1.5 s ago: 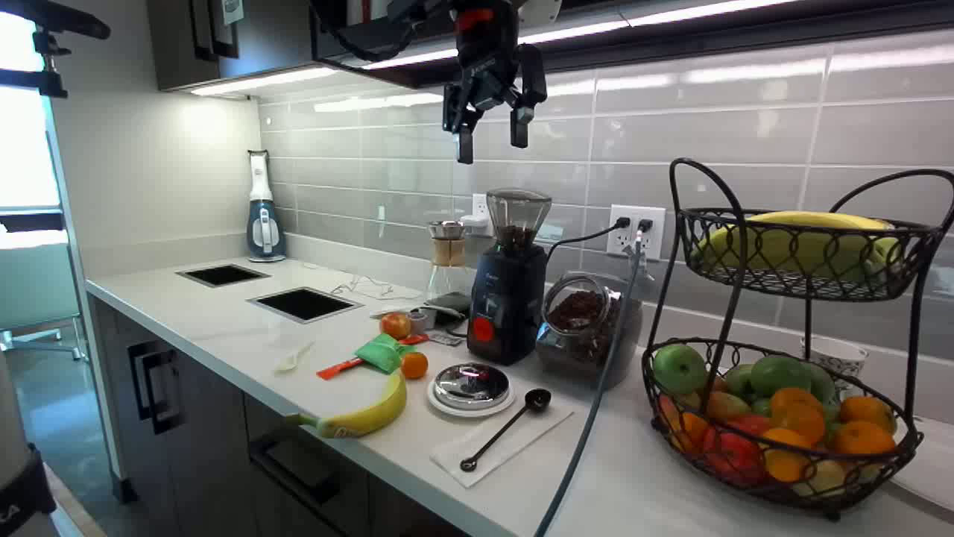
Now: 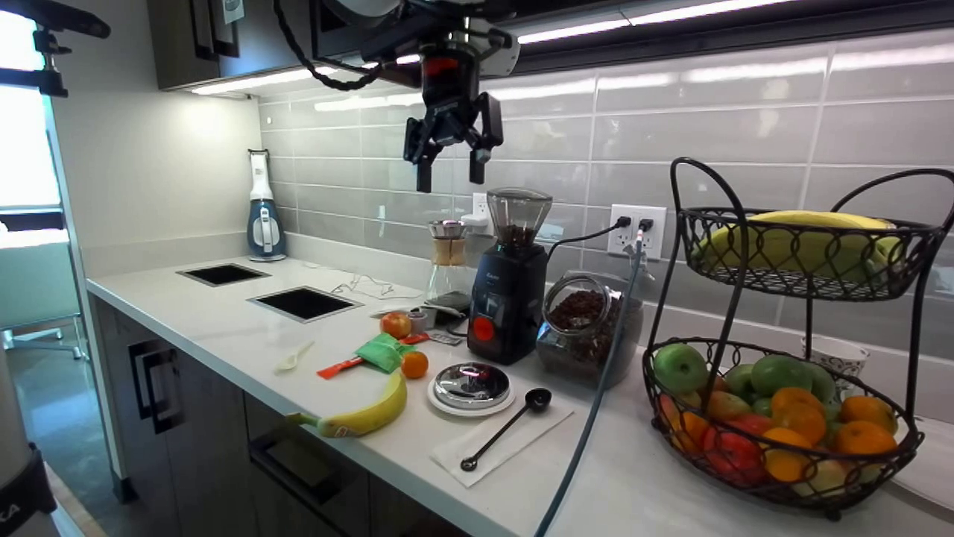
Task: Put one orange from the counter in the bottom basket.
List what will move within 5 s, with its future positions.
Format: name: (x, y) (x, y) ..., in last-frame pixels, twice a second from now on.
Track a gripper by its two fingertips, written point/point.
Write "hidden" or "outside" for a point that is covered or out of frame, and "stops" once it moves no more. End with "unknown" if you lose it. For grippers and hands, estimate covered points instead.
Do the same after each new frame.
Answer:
gripper: (477, 184)/(427, 193) (468, 217)/(417, 223) (468, 215)/(416, 220) (428, 270)/(377, 268) (407, 322)/(359, 315) (395, 341)/(347, 334) (405, 341)/(360, 337) (406, 346)/(366, 337) (426, 344)/(389, 334) (435, 365)/(397, 354) (426, 369)/(406, 363)

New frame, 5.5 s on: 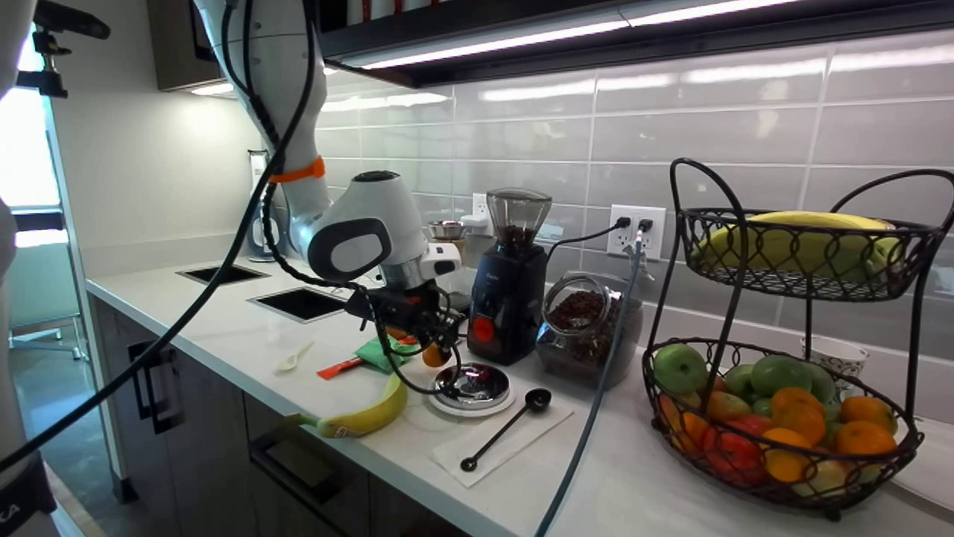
small orange: (435, 354) (462, 324) (501, 311) (527, 306) (559, 312) (603, 328) (633, 319) (665, 328) (682, 341) (689, 359) (691, 374)
gripper: (445, 357)/(428, 352) (462, 326)/(449, 319) (514, 314)/(503, 304) (535, 307)/(524, 296) (567, 322)/(557, 310) (608, 337)/(595, 325) (646, 325)/(631, 314) (677, 332)/(660, 321) (693, 346)/(674, 334) (702, 367)/(682, 353) (708, 378)/(689, 364)

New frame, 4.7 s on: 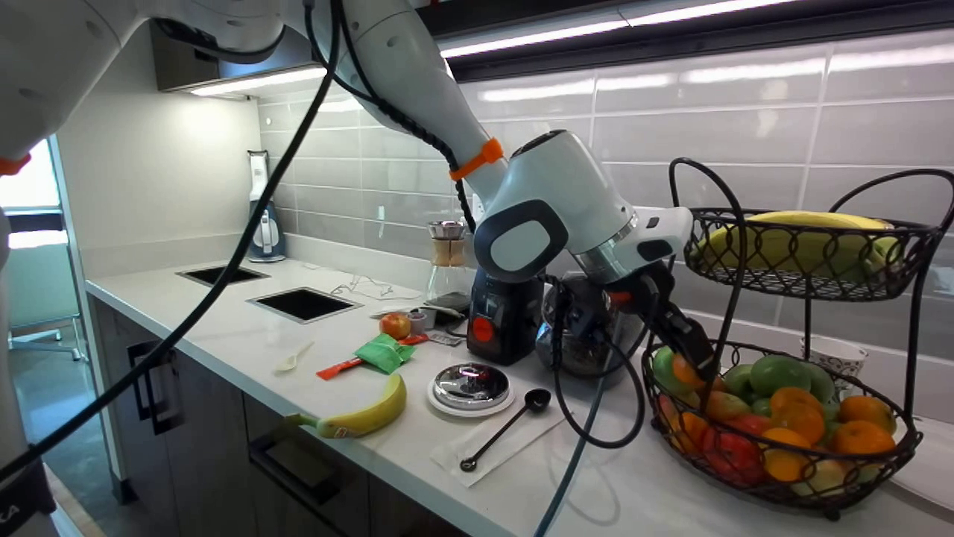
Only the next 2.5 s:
small orange: (693, 368) (688, 379) (683, 390) stops
gripper: (707, 375)/(687, 360) (707, 382)/(688, 368) (702, 388)/(674, 366) (711, 358)/(674, 331) (705, 349)/(667, 325) (681, 340)/(649, 320)

